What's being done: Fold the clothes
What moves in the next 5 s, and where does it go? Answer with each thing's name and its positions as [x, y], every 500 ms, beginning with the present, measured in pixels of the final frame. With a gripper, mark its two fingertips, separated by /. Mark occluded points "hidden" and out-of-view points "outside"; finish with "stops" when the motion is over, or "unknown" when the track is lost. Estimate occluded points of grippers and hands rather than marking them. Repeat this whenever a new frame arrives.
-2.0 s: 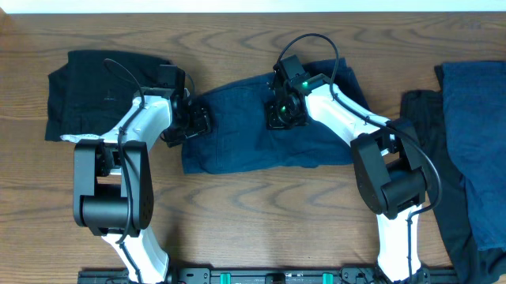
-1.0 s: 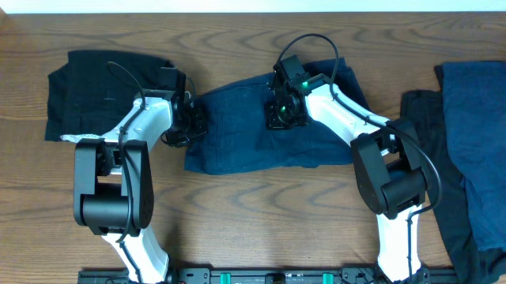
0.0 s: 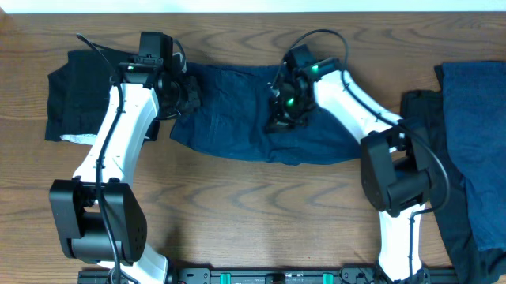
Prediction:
navy blue shorts: [273, 114] [271, 113] [268, 111] [267, 112] [266, 113] [266, 113] [266, 113] [244, 108] [232, 106] [240, 106] [248, 106]
robot's left gripper: [192, 105]/[193, 105] [192, 105]/[193, 105] [191, 98]/[192, 97] [191, 99]/[192, 99] [191, 103]/[191, 102] [191, 103]/[192, 102] [194, 103]/[195, 102] [179, 94]/[179, 94] [167, 93]/[168, 93] [172, 91]/[173, 91] [198, 81]/[199, 81]
robot's right gripper: [263, 132]/[263, 132] [252, 155]/[252, 155] [262, 109]/[262, 109] [252, 112]/[252, 112] [249, 95]/[249, 95] [242, 84]/[242, 84] [231, 89]/[231, 89] [279, 83]/[279, 83] [311, 100]/[311, 100] [316, 109]/[316, 109] [316, 116]/[316, 116]

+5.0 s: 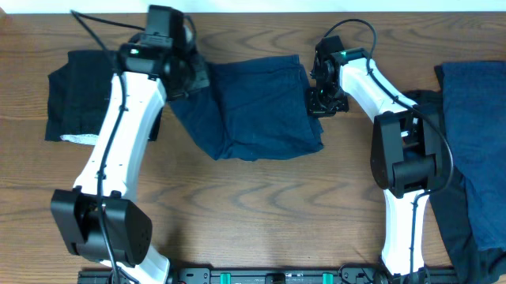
navy blue shorts: [248, 106] [256, 107] [264, 109] stops
robot's left gripper: [198, 81]/[199, 81] [244, 81]/[245, 81] [273, 91]/[273, 91] [278, 87]/[279, 86] [279, 83]/[285, 81] [270, 78]/[283, 74] [253, 83]/[257, 83] [254, 88]/[258, 88] [258, 88]/[261, 88] [276, 109]/[277, 109] [276, 119]/[277, 119]
robot's right gripper: [316, 116]/[316, 116] [315, 116]/[315, 116] [312, 117]/[312, 117] [312, 117]/[312, 117] [312, 117]/[312, 117] [319, 111]/[319, 111] [310, 86]/[310, 86] [301, 122]/[301, 122] [301, 142]/[301, 142] [304, 115]/[304, 115] [297, 65]/[297, 65]

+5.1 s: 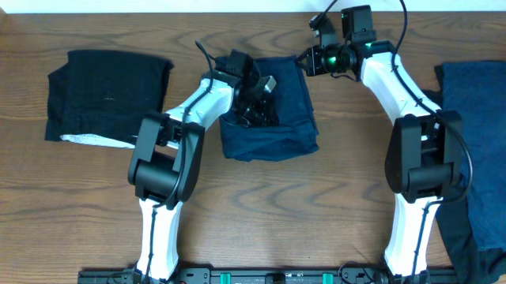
robot's left gripper: [276, 124]/[277, 124] [286, 131]/[286, 131] [275, 115]/[276, 115] [245, 83]/[247, 83] [242, 88]/[245, 88] [243, 90]/[245, 89] [239, 72]/[241, 72] [234, 78]/[236, 78] [225, 67]/[234, 65] [240, 119]/[249, 117] [254, 148]/[263, 147]
robot's right gripper: [296, 61]/[296, 61] [282, 75]/[282, 75] [283, 74]/[283, 74] [290, 100]/[290, 100] [287, 144]/[287, 144] [291, 148]/[291, 148] [297, 149]/[297, 149] [304, 153]/[304, 153] [304, 145]/[311, 148] [345, 94]/[365, 105] [358, 100]/[385, 110]

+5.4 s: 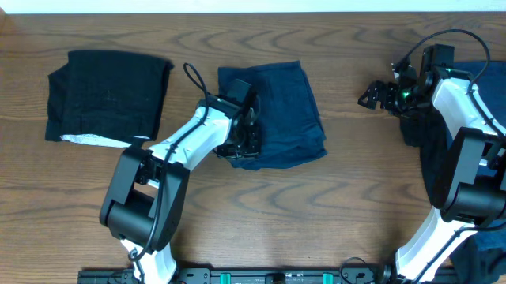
navy blue shorts: [272, 116] [252, 103] [252, 103] [252, 103] [242, 107] [232, 111] [231, 111] [230, 111] [233, 111] [238, 110] [240, 109]
robot's left gripper: [242, 156]/[251, 156] [186, 109]/[198, 107] [206, 106]/[222, 104] [251, 116]/[252, 116] [241, 149]/[242, 149] [191, 136]/[195, 135] [183, 117]/[202, 115] [168, 120]/[201, 117] [176, 135]/[207, 132] [194, 140]/[224, 137] [185, 127]/[220, 124]

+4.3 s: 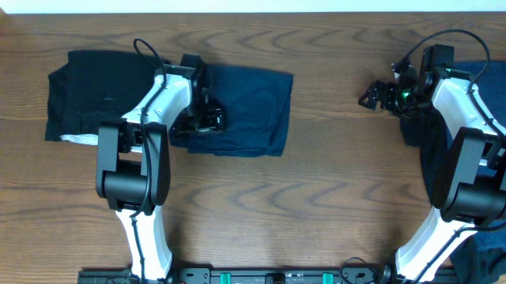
navy blue shorts: [236, 110] [240, 109] [240, 109] [240, 109] [240, 109] [242, 110] [243, 110] [246, 108] [230, 92] [204, 76] [182, 69]
robot's left gripper: [189, 139]/[219, 135] [190, 136]/[224, 132] [181, 129]/[216, 126] [179, 136]/[213, 133] [181, 138]/[215, 135] [188, 139]/[214, 136] [202, 138]/[209, 136] [208, 133]/[209, 133] [185, 107]/[186, 107] [152, 93]/[153, 93] [116, 83]/[117, 83]

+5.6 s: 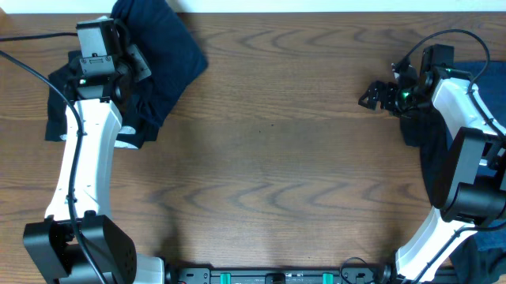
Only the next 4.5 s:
navy blue shorts: [154, 60] [150, 59] [131, 58] [113, 66] [114, 78] [115, 88] stops
robot's left gripper: [126, 63]/[127, 62] [125, 62]/[126, 62] [101, 65]/[102, 65] [82, 83]/[83, 83] [77, 102]/[78, 101] [51, 117]/[79, 99] [95, 92]/[96, 92] [139, 121]/[139, 121] [95, 91]/[95, 91] [77, 123]/[78, 122]

